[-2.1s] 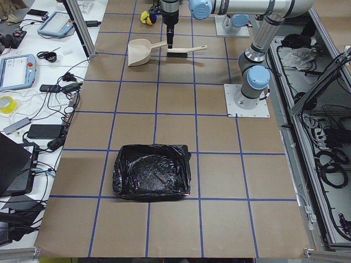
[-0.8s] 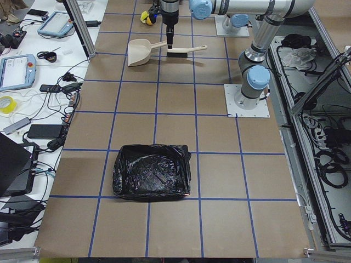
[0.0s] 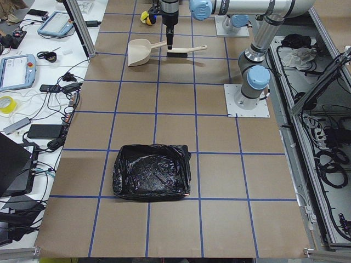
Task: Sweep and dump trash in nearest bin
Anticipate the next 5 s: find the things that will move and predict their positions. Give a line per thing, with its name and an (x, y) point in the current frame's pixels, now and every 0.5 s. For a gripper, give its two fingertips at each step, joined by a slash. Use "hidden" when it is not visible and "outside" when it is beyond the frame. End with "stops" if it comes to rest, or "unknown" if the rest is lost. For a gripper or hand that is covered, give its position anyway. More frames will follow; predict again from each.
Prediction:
beige dustpan: (142, 51) (142, 51) (142, 51) (142, 51) (142, 51) (142, 51) (142, 51) (142, 52) (142, 52) (140, 46) (135, 30)
robot's left gripper: (170, 50)/(171, 39) (169, 51)/(170, 40) (171, 51)/(173, 41) (180, 48)/(183, 38) (189, 48)/(192, 38) (196, 51)/(198, 41) (199, 52)/(200, 43) (201, 53)/(203, 45) (204, 54)/(205, 48) (204, 52)/(204, 49) (203, 47)/(202, 45)
robot's right gripper: outside (163, 3)/outside (156, 19)/(156, 13) (149, 29)/(149, 23) (153, 41)/(151, 34) (160, 48)/(157, 41) (164, 51)/(160, 44) (165, 51)/(161, 45) (164, 50)/(162, 46) (162, 47)/(161, 44) (156, 30)/(155, 27)

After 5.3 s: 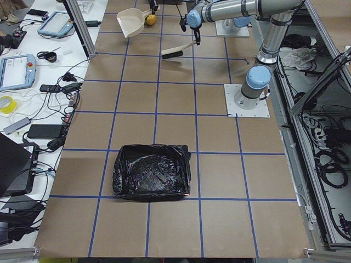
beige dustpan: (133, 21) (139, 14) (145, 6) (148, 3) (149, 2) (148, 5) (147, 7) (147, 9) (148, 9) stops
beige brush with black bristles: (177, 51) (166, 49) (156, 46) (149, 42) (144, 37) (144, 32) (143, 26) (144, 22) (147, 19) (149, 17) (149, 13)
orange-yellow round lump: (151, 20) (151, 20) (151, 20) (151, 20) (151, 20) (151, 19) (151, 19) (152, 18) (154, 16) (156, 14) (157, 14)
robot's left gripper: (199, 46)/(198, 43) (190, 47)/(189, 45) (178, 46)/(177, 43) (169, 39)/(168, 36) (166, 32)/(165, 29) (163, 25)/(163, 22) (163, 23)/(163, 20) (163, 23)/(163, 21) (165, 24)/(165, 21) (169, 18)/(169, 15) (172, 11)/(172, 8)
robot's right gripper: (155, 17)/(154, 14) outside outside outside outside outside outside outside stops

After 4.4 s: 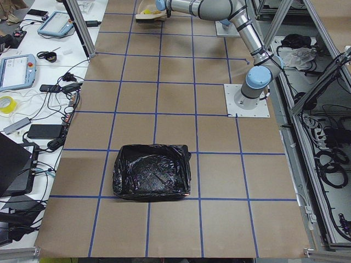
beige brush with black bristles: (149, 17) (149, 14) (150, 10) (152, 13) (155, 22) (159, 31) (169, 41) (175, 47) (178, 50) stops
robot's left gripper: (168, 19)/(168, 16) (172, 12)/(172, 9) (173, 10)/(173, 7) (167, 13)/(167, 10) (166, 22)/(166, 19) (182, 34)/(182, 31) (193, 43)/(193, 40) (199, 48)/(199, 45) (200, 49)/(200, 46) stops

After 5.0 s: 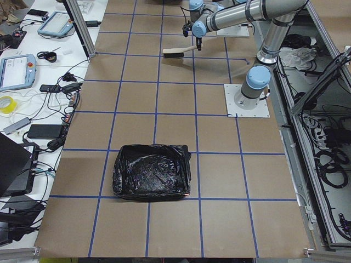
robot's left gripper: (200, 51)/(200, 48) (199, 50)/(199, 47) (199, 51)/(199, 48) (199, 51)/(199, 48) (199, 52)/(200, 49) (198, 52)/(199, 47) (188, 40)/(189, 31) (169, 35)/(169, 26) (157, 49)/(155, 38) (162, 48)/(160, 35) (166, 48)/(166, 37)

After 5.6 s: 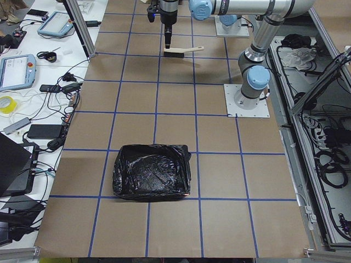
beige dustpan: hidden hidden (126, 23) (129, 28) (134, 39) (139, 50) stops
robot's right gripper: outside outside (151, 9)/(149, 6) (149, 30)/(149, 27) (156, 45)/(156, 42) (159, 47)/(159, 43) stops

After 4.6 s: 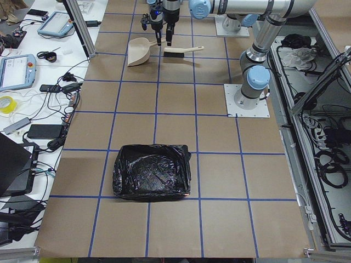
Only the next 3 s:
robot's right gripper: (161, 47)/(161, 44) (161, 48)/(161, 41) (160, 44)/(159, 36) (157, 27)/(156, 20) (160, 7)/outside outside outside

